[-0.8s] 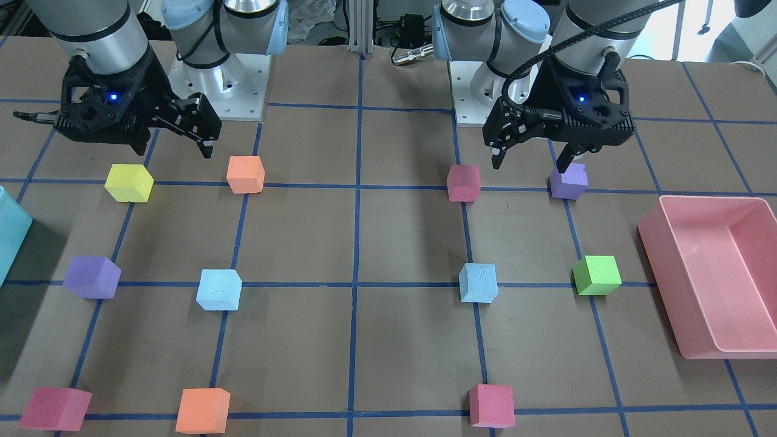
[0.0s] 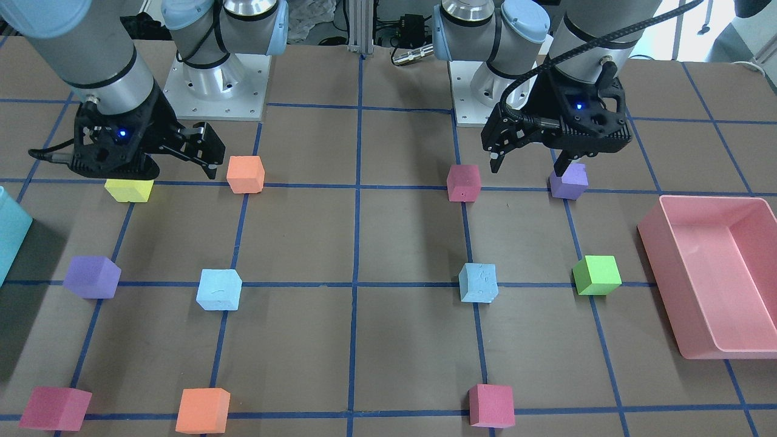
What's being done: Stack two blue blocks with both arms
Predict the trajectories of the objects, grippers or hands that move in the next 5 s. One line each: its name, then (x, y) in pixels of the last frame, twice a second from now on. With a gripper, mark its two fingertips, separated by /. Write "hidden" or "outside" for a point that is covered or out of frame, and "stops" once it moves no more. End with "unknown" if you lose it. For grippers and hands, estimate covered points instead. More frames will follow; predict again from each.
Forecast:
light blue block: (218, 289) (218, 289) (219, 289) (219, 290) (223, 291) (254, 290) (286, 288) (318, 286) (350, 284) stops
light blue block: (478, 283) (478, 283) (478, 283) (478, 283) (478, 283) (478, 283) (481, 284) (485, 284) (488, 285) (472, 280) (440, 276)
robot's left gripper: (554, 174)/(495, 171) (545, 193)/(489, 190) (523, 251)/(473, 249) (509, 276)/(463, 274) (501, 290)/(458, 288) (496, 290)/(457, 288) (491, 294)/(466, 293) (498, 296)/(472, 295) (501, 293)/(473, 291) (493, 287)/(464, 286) (460, 280)/(431, 280)
robot's right gripper: (212, 176)/(153, 173) (221, 246)/(167, 244) (232, 292)/(183, 291) (245, 287)/(199, 286) (235, 297)/(205, 297) (269, 295)/(241, 293) (336, 284)/(308, 283) (365, 284)/(339, 284) (369, 285)/(338, 286) (369, 284)/(324, 283) (308, 284)/(259, 277)

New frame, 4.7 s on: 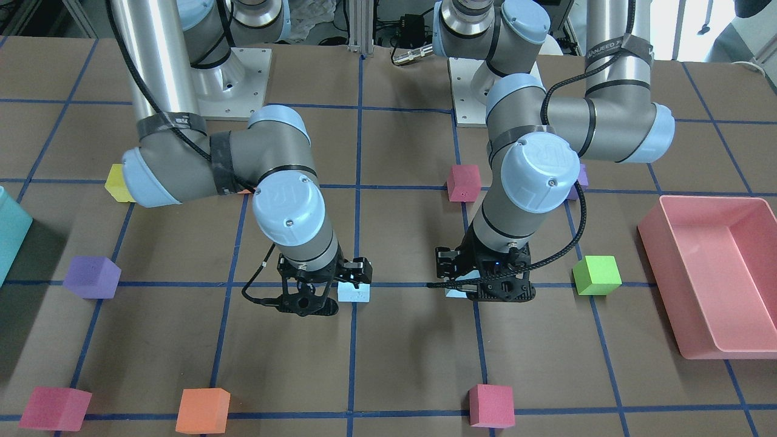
light blue block: (464, 278) (421, 275) (377, 271) (355, 270) stops
robot's left gripper: (478, 283)/(449, 283) (444, 280)/(414, 281) (394, 275)/(365, 276) (376, 280)/(347, 280) (372, 281)/(343, 281) (372, 280)/(343, 280) (369, 281)/(341, 281) (373, 278)/(328, 279) (408, 268)/(354, 266) (541, 220)/(480, 214) (578, 174)/(517, 167)
robot's right gripper: (353, 283)/(307, 280) (261, 286)/(210, 279) (193, 232)/(136, 224) (177, 186)/(115, 175) (188, 174)/(125, 165) (189, 166)/(125, 159) (190, 166)/(126, 159) (189, 167)/(125, 160) (189, 170)/(125, 162) stops

